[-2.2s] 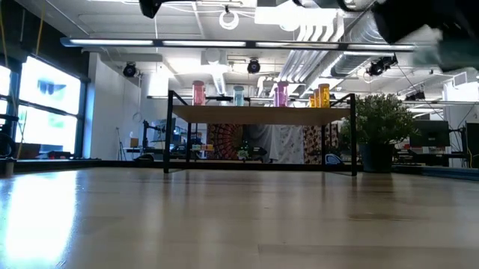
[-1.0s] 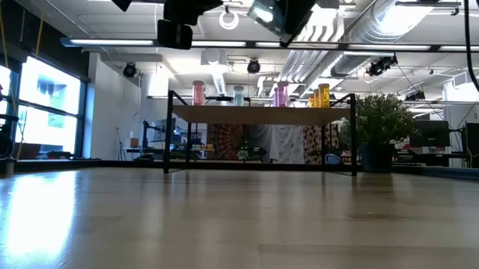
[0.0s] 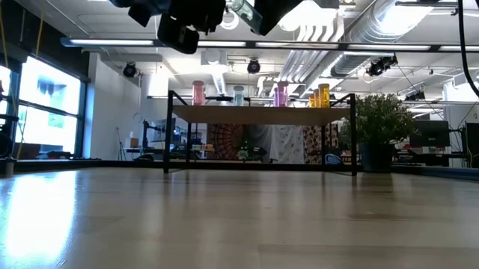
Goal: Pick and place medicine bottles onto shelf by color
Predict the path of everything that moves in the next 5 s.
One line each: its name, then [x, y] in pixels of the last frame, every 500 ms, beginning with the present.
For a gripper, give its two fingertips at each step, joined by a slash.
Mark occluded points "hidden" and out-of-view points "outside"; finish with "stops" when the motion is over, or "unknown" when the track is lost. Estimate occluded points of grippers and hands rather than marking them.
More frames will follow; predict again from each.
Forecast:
green translucent medicine bottle: [245, 13] [240, 6] [234, 2] [231, 3] [231, 3] [235, 12] [240, 23] [245, 34] [218, 41] [224, 56] [228, 71]
robot's left gripper: outside [232, 16]/outside [230, 4]/outside [230, 3]/outside outside outside [240, 14]/[242, 0] [250, 40]/[253, 29] [224, 48]/[231, 43] [229, 64]/[238, 61] [239, 84]/[248, 83]
robot's right gripper: [263, 35]/[258, 33] [259, 22]/[252, 19] [246, 19]/[240, 15] [244, 20]/[239, 16] [244, 20]/[239, 16] [242, 18]/[233, 12] [250, 3]/outside outside outside outside outside

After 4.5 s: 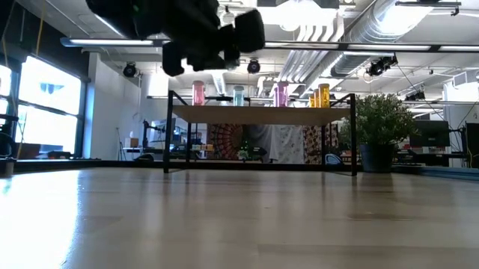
green translucent medicine bottle: [224, 56] [228, 71] [232, 84] [235, 91] hidden [239, 93] stops
robot's left gripper: [229, 64]/[238, 61] [239, 84]/[248, 83] [236, 89]/[244, 88] [237, 99]/[245, 98] [236, 103]/[244, 103] [237, 104]/[245, 103] [235, 104]/[249, 102] [237, 95]/[251, 93] [237, 92]/[251, 91] [237, 86]/[251, 84] [236, 68]/[250, 64]

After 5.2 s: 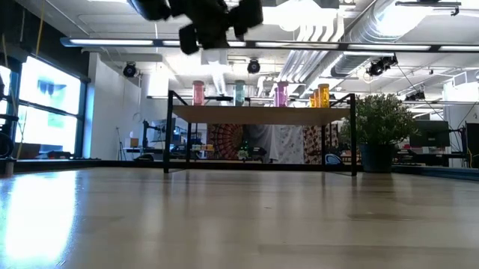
robot's left gripper: [231, 46]/[244, 41] [220, 2]/outside [200, 2]/outside [188, 18]/[196, 9] [181, 27]/[190, 20] [180, 30]/[189, 23] stops
robot's right gripper: outside outside [256, 32]/[257, 35] [243, 60]/[243, 64] [238, 80]/[238, 84] [237, 83]/[237, 87] [239, 87]/[239, 90] [239, 88]/[240, 91] [247, 64]/[245, 71] [242, 70]/[241, 74] [241, 81]/[239, 84]

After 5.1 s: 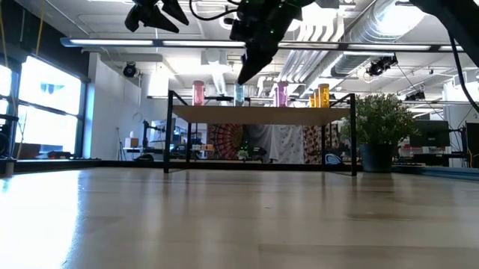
robot's left gripper: [179, 32]/[188, 25] [179, 32]/[188, 25] [179, 32]/[188, 25] [180, 32]/[188, 26] [183, 33]/[190, 25] [180, 30]/[182, 17] [142, 42]/[138, 26] [130, 84]/[125, 70] [129, 92]/[123, 79] stops
robot's right gripper: [240, 83]/[238, 85] [239, 86]/[238, 87] [241, 86]/[239, 88] [242, 87]/[240, 88] [243, 56]/[244, 60] outside outside outside/[329, 2] [364, 17]/[358, 35] [372, 52]/[364, 68] [368, 74]/[363, 90]

